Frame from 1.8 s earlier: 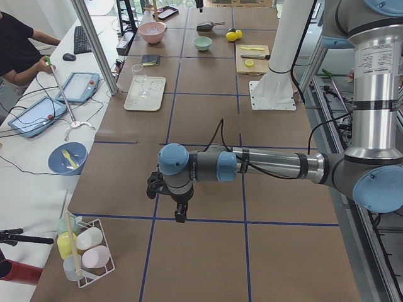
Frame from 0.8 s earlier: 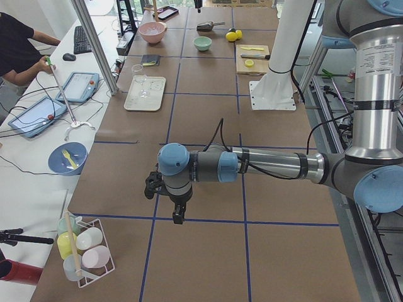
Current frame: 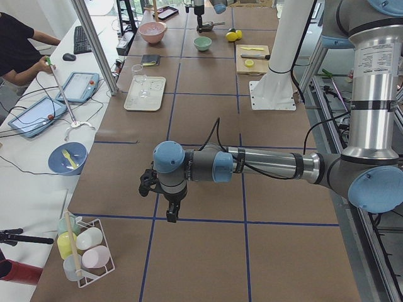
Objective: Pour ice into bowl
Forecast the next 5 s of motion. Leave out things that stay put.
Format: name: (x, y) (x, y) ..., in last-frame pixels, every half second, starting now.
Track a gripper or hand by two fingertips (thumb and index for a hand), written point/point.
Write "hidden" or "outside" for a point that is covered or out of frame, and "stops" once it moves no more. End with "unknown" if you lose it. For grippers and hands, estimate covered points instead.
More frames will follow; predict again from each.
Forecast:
green bowl: (202, 43) (202, 43) (202, 44) (201, 48) (201, 57) (202, 76) (203, 96) (203, 105) stops
hand on the left: (48, 59)/(52, 65) (22, 35)/(25, 35) (4, 18)/(8, 14) outside outside outside outside outside outside outside (1, 22)/(2, 18)
robot's left gripper: (175, 218)/(181, 196) (175, 218)/(181, 195) (175, 217)/(181, 195) (175, 216)/(181, 194) (174, 215)/(180, 193) (171, 206)/(180, 184) (171, 202)/(179, 181) (171, 200)/(180, 179) (169, 191)/(178, 171) (174, 174)/(182, 155) (184, 172)/(189, 154)
robot's right gripper: (200, 33)/(199, 29) (203, 41)/(202, 37) (203, 44)/(203, 41) (202, 43)/(202, 43) (201, 55)/(201, 55) (206, 79)/(206, 78) (206, 98)/(207, 98) (207, 104)/(208, 103) (201, 95)/(207, 92) (189, 63)/(196, 62) (187, 54)/(193, 52)

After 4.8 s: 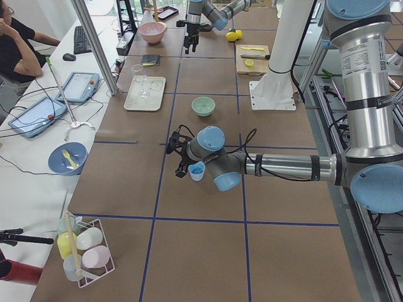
hand on the left: (1, 22)/(2, 18) outside outside outside outside outside (44, 40)/(49, 45) outside outside outside outside
robot's left gripper: (177, 173)/(185, 155) (190, 173)/(194, 155) (196, 173)/(198, 155) (200, 174)/(201, 157) (206, 173)/(207, 158) (206, 176)/(207, 160) (204, 178)/(204, 163) (203, 177)/(204, 162) (202, 178)/(203, 164) (199, 180)/(199, 165) (196, 182)/(196, 167)

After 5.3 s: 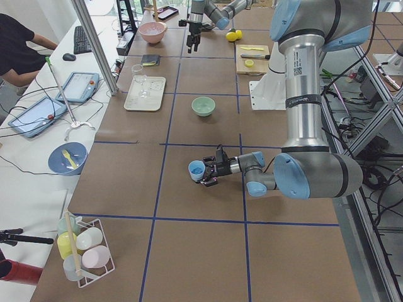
light blue cup: (196, 171) (196, 171) (195, 170) (194, 165) (193, 141) (191, 117) (195, 108) (197, 104) (198, 100) (199, 103) (199, 105)
robot's left gripper: (195, 182)/(195, 167) (195, 182)/(195, 167) (193, 181)/(193, 168) (189, 176)/(190, 165) (182, 143)/(186, 135) (182, 121)/(186, 115) (187, 113)/(192, 110) (191, 105)/(196, 107) (191, 101)/(196, 107) (192, 99)/(196, 108) (193, 103)/(198, 113)

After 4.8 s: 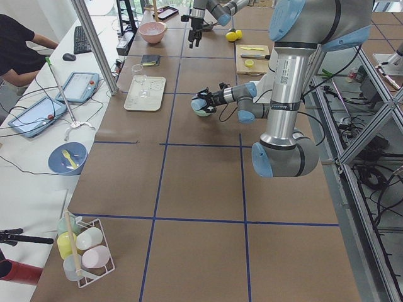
light blue cup: (199, 104) (199, 106) (199, 107) (199, 108) (198, 108) (198, 111) (199, 122) (199, 143) (200, 161) (200, 164) (200, 166)
robot's left gripper: (193, 100)/(197, 109) (194, 105)/(198, 115) (193, 103)/(197, 114) (192, 102)/(196, 113) (192, 102)/(196, 112) (192, 111)/(196, 118) (193, 127)/(197, 128) (193, 154)/(197, 149) (193, 169)/(197, 162) (194, 172)/(197, 163) (194, 175)/(196, 164)

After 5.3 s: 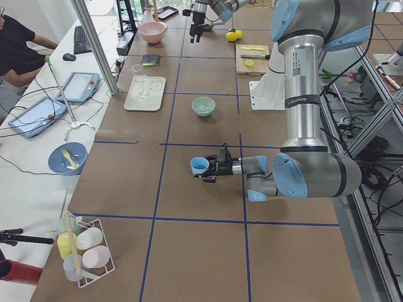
robot's left gripper: (194, 175)/(196, 165) (195, 175)/(196, 165) (195, 177)/(197, 166) (195, 177)/(197, 167) (196, 178)/(199, 164) (196, 175)/(199, 161) (197, 178)/(201, 164) (203, 181)/(207, 167) (212, 182)/(218, 168) (219, 190)/(228, 177) (205, 193)/(216, 181)
robot's right gripper: (192, 44)/(197, 43) (192, 44)/(197, 43) (192, 44)/(197, 43) (192, 44)/(197, 43) (192, 44)/(197, 43) (192, 44)/(197, 43) (192, 43)/(197, 43) (193, 42)/(198, 42) (193, 42)/(198, 42) (195, 44)/(200, 44) (201, 57)/(206, 56)

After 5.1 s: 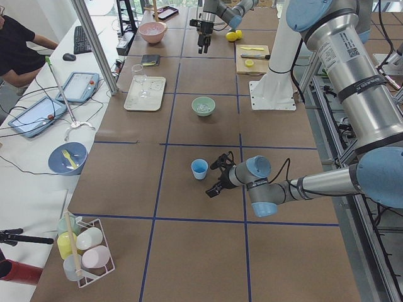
green bowl: (203, 106) (203, 106) (203, 106) (203, 106) (203, 106) (203, 101) (201, 95) (200, 88) (201, 69) (201, 50) (201, 40)
ice cubes: (203, 108) (203, 108) (203, 108) (203, 108) (203, 108) (202, 103) (201, 97) (200, 91) (200, 72) (201, 52) (201, 42)
robot's left gripper: (203, 193)/(215, 182) (181, 193)/(192, 179) (167, 194)/(178, 179) (166, 195)/(176, 179) (166, 194)/(176, 178) (166, 194)/(176, 177) (166, 194)/(176, 178) (166, 193)/(176, 177) (166, 194)/(176, 177) (165, 192)/(175, 176) (165, 190)/(175, 174)
robot's right gripper: (202, 59)/(206, 58) (205, 79)/(209, 76) (202, 95)/(207, 90) (201, 101)/(206, 96) (203, 104)/(207, 97) (205, 104)/(206, 101) (206, 101)/(206, 101) (203, 81)/(203, 81) (201, 58)/(202, 58) (201, 42)/(201, 42) (203, 38)/(203, 37)

